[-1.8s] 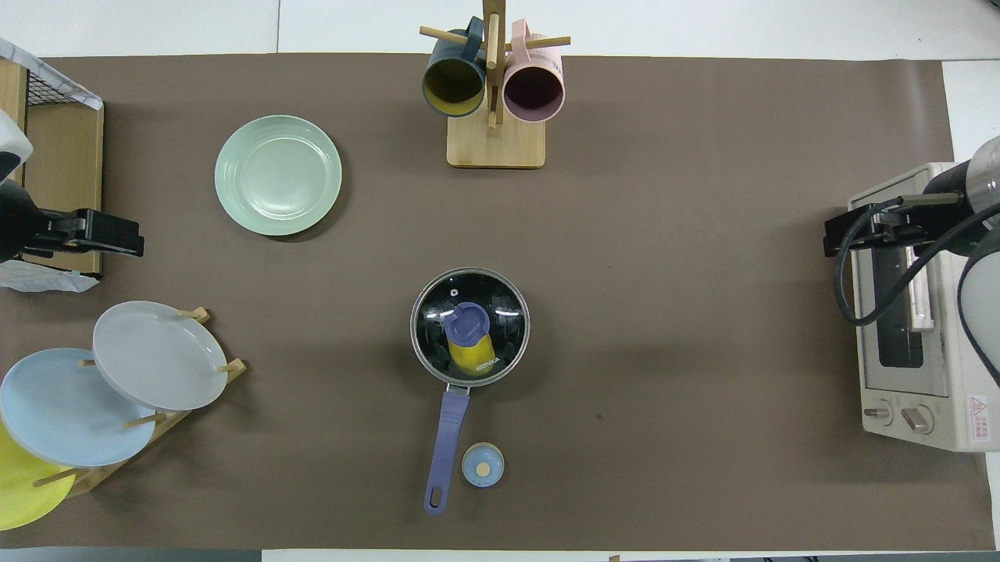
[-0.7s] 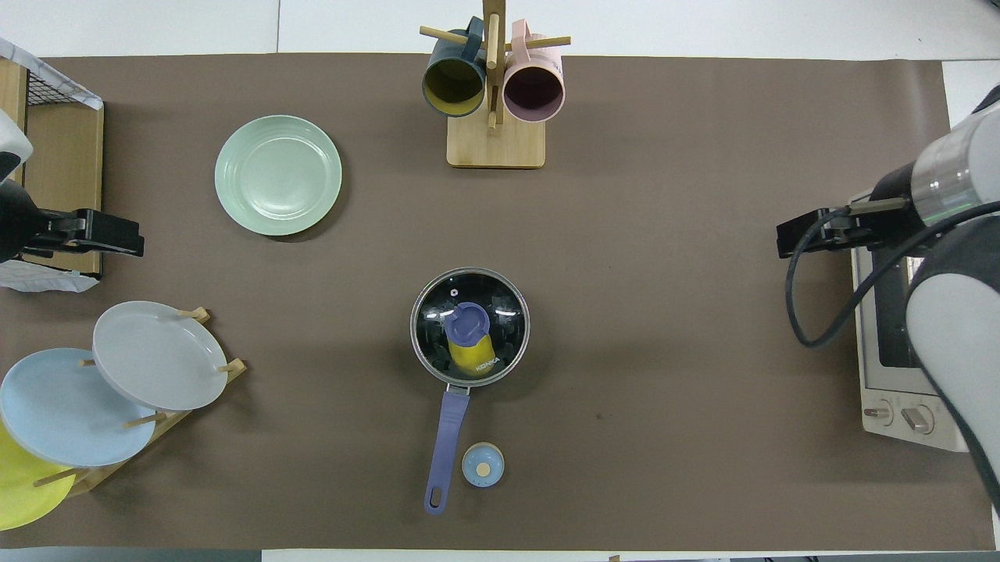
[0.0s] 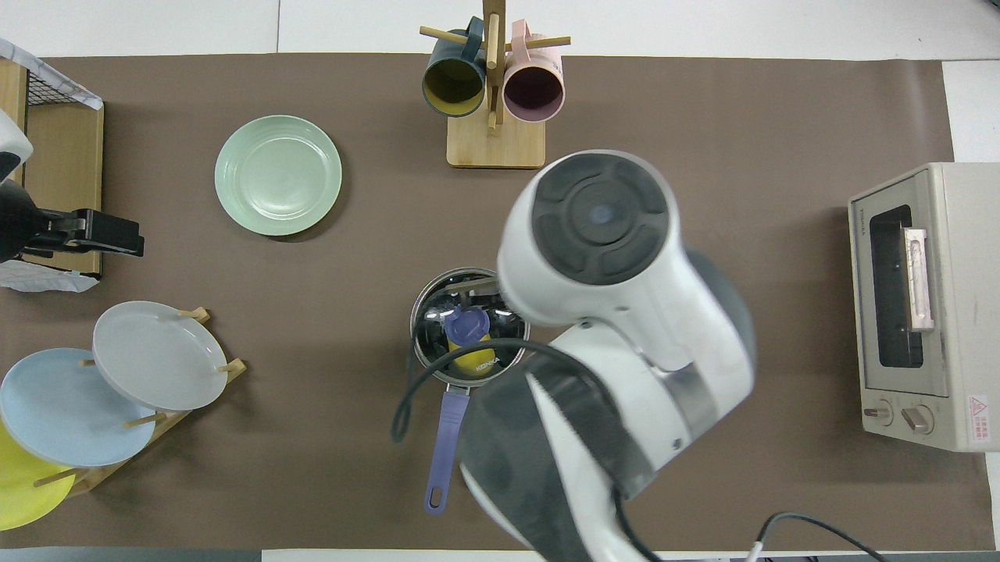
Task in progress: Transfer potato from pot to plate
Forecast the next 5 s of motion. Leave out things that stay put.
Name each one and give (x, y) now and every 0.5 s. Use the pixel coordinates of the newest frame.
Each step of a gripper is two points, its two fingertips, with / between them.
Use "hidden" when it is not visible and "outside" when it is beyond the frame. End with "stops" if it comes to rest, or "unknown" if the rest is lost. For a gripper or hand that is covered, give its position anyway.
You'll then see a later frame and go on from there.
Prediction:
glass lid with blue knob: (470, 326) (470, 326) (470, 326) (470, 326) (470, 326) (470, 326) (478, 318) (535, 269) (638, 241) (713, 249) (732, 263)
robot's left gripper: (131, 244)/(45, 245) (131, 244)/(45, 245) (131, 244)/(45, 245) (131, 244)/(45, 245) (131, 244)/(45, 245) (131, 244)/(45, 245) (131, 244)/(45, 245) (131, 244)/(45, 245) (131, 244)/(45, 245) (136, 245)/(49, 245) (181, 245)/(96, 244)
robot's right gripper: (569, 290)/(493, 299) (504, 292)/(435, 303) (499, 304)/(435, 317) (498, 319)/(436, 333) (497, 320)/(438, 335) (490, 320)/(449, 330) (492, 317)/(450, 328) (555, 257)/(513, 272) (676, 214)/(636, 231) (749, 230)/(711, 247) (762, 251)/(726, 267)

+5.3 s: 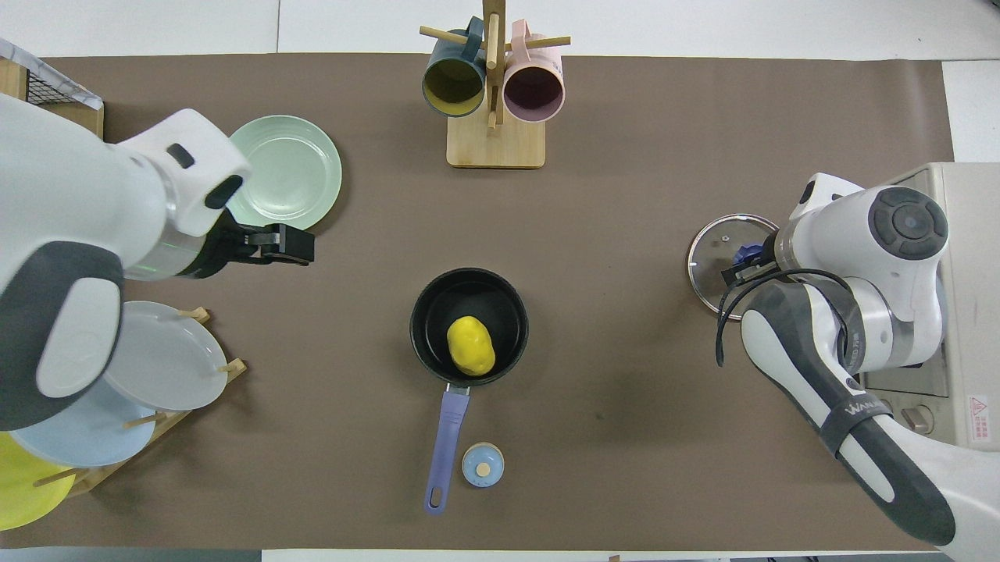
robot's left gripper: (304, 254)/(226, 255) (444, 297)/(377, 302) (472, 314)/(411, 318) (483, 314)/(421, 322) (489, 315)/(427, 324) (489, 320)/(430, 330) (490, 326)/(432, 340) (498, 339)/(441, 352) (501, 347)/(445, 358) stops
robot's right gripper: (771, 254)/(732, 271) (808, 230)/(748, 250) (878, 223)/(801, 237) (903, 246)/(821, 257) (912, 247)/(830, 255) (912, 246)/(830, 255) (921, 246)/(839, 251) stops

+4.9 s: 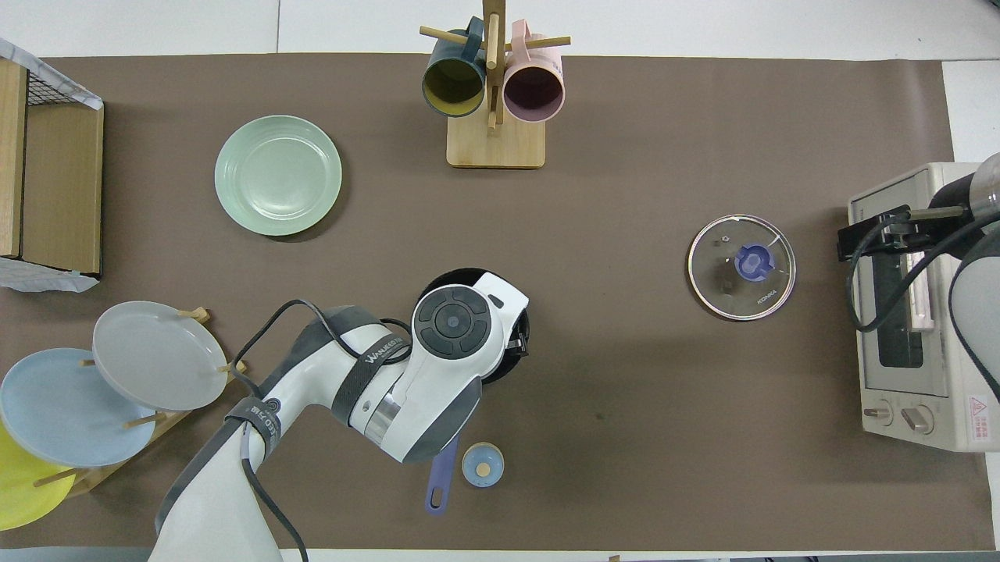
yellow potato: hidden hidden hidden hidden hidden (391, 271) (312, 218) (282, 195) (261, 179) stops
robot's left gripper: (504, 351)/(449, 361) (495, 351)/(461, 358) (495, 351)/(461, 358) (493, 345)/(459, 352) (486, 333)/(450, 342) (415, 276)/(374, 285) (296, 215)/(257, 219) (285, 189)/(250, 186) (268, 191)/(235, 184) (271, 194)/(238, 186) (277, 191)/(222, 178)

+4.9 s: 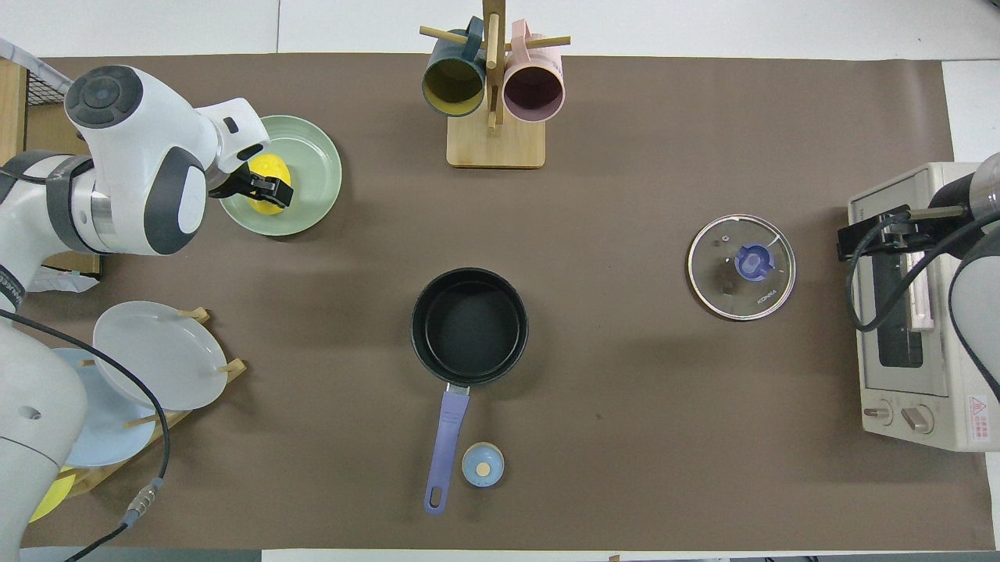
robot's left gripper: (278, 197)/(230, 186) (219, 165)/(153, 159) (136, 194)/(51, 197) (123, 258)/(33, 264) (145, 244)/(59, 253) (160, 260)/(76, 269) stops

